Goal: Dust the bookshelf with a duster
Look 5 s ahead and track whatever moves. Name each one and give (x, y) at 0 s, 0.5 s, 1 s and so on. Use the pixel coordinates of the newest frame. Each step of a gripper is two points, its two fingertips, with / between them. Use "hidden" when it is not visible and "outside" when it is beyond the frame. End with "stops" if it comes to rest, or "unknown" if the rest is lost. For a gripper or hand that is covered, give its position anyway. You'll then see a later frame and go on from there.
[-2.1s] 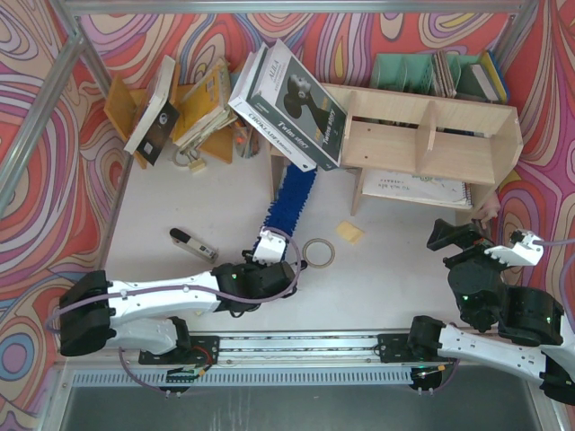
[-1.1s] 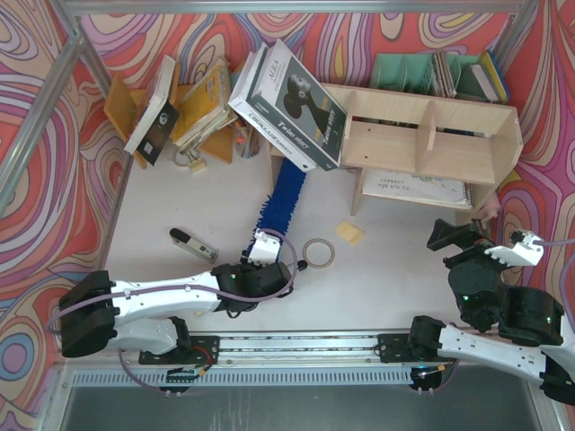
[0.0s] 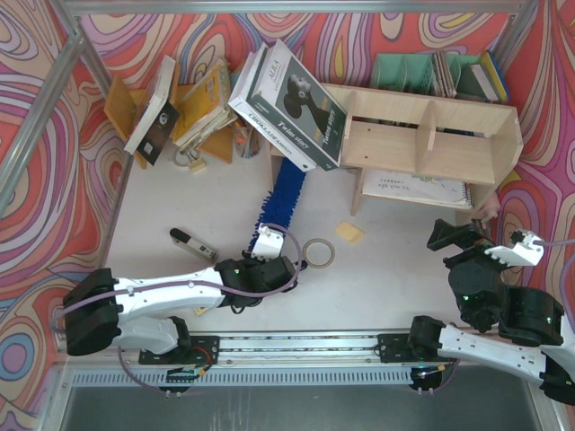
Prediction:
blue fluffy duster: (279, 209) (268, 202) (272, 200) (307, 204) (323, 206) (325, 207) (328, 208) (330, 219) (325, 209) (324, 212) (327, 218)
robot's left gripper: (254, 272)/(262, 275) (249, 254)/(258, 256) (252, 251)/(261, 254) (280, 254)/(289, 256) (302, 259)/(311, 262) (281, 256)/(289, 259) (304, 263)/(312, 266) (306, 278)/(314, 282) (301, 266)/(309, 269) (308, 270)/(316, 273) (302, 283)/(310, 287)

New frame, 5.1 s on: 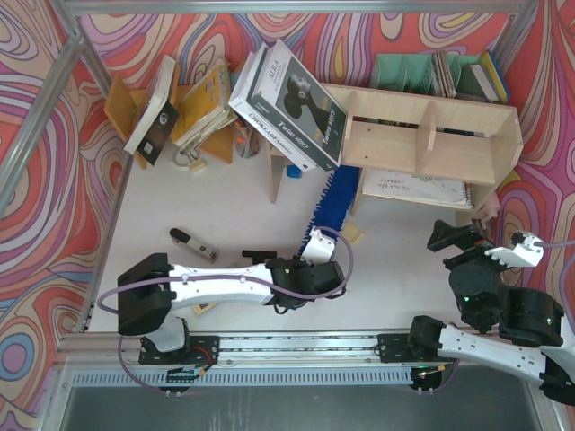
blue fluffy duster: (328, 219) (316, 226) (316, 240) (321, 256) (328, 232) (298, 163) (216, 117) (212, 148) (233, 181) (243, 198) (246, 208)
robot's left gripper: (301, 280)/(309, 284) (279, 286)/(287, 291) (259, 299)/(267, 305) (259, 314)/(266, 322) (267, 294)/(274, 302) (250, 244)/(260, 250) (192, 213)/(204, 216) (178, 227)/(190, 228) (209, 245)/(219, 248) (221, 275)/(230, 278) (220, 265)/(229, 268)
robot's right gripper: (440, 222)/(469, 240) (421, 223)/(452, 239) (401, 219)/(433, 234) (394, 214)/(427, 228) (398, 209)/(431, 224) (405, 201)/(436, 216) (399, 207)/(432, 222) (393, 209)/(427, 223) (397, 212)/(429, 226) (399, 213)/(431, 228) (402, 214)/(433, 229)

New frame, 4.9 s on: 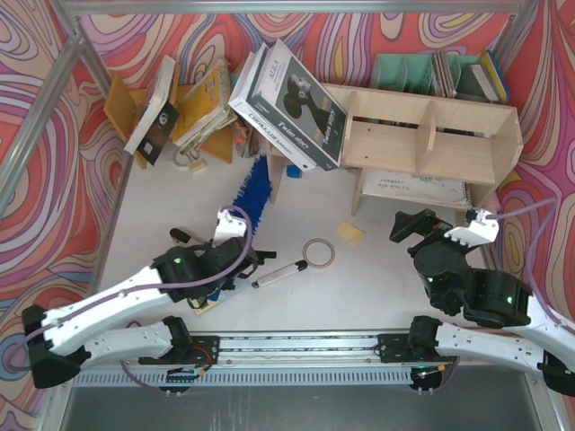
blue fluffy duster: (246, 210) (245, 198) (252, 218) (234, 191) (194, 158) (196, 118) (264, 112) (381, 148) (397, 193) (402, 211) (401, 228)
robot's left gripper: (222, 270)/(231, 273) (225, 262)/(234, 264) (230, 280)/(239, 283) (216, 253)/(225, 255) (176, 228)/(187, 229) (176, 207)/(187, 209) (237, 192)/(247, 197) (318, 214)/(326, 221) (335, 245)/(343, 252) (339, 264)/(345, 272) (316, 252)/(340, 278)
robot's right gripper: (401, 214)/(433, 229) (401, 215)/(433, 230) (400, 215)/(432, 230) (401, 216)/(433, 231) (400, 216)/(431, 231) (399, 215)/(430, 230) (403, 211)/(434, 227) (398, 205)/(426, 213) (363, 206)/(394, 211) (377, 207)/(392, 214) (381, 223)/(384, 228)

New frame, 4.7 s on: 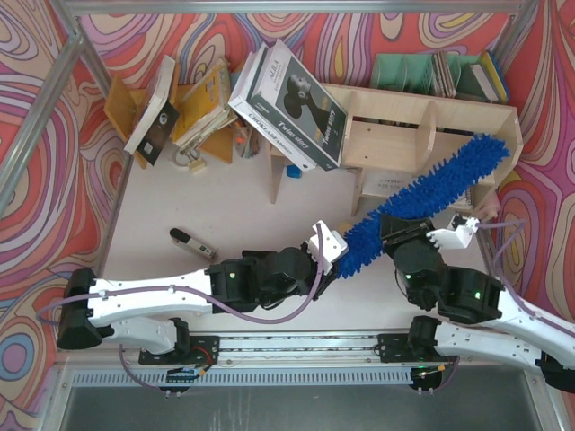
blue fluffy duster: (402, 222) (399, 234) (393, 249) (373, 257) (363, 260) stops
robot's left gripper: (334, 265)/(340, 273) (300, 243)/(329, 267) (250, 233)/(283, 251) (240, 240)/(274, 256) (226, 240)/(261, 251) (191, 241)/(229, 240) (176, 229)/(211, 220) (153, 232)/(184, 219) (157, 228)/(186, 218) (162, 223)/(190, 215) (164, 220)/(192, 213)
robot's right gripper: (384, 215)/(387, 219) (385, 227)/(388, 232) (380, 250)/(383, 255) (364, 254)/(366, 260) (358, 249)/(362, 267) (370, 240)/(378, 268) (374, 223)/(402, 241) (383, 221)/(413, 232) (388, 210)/(417, 222) (384, 206)/(413, 213) (379, 206)/(408, 208)

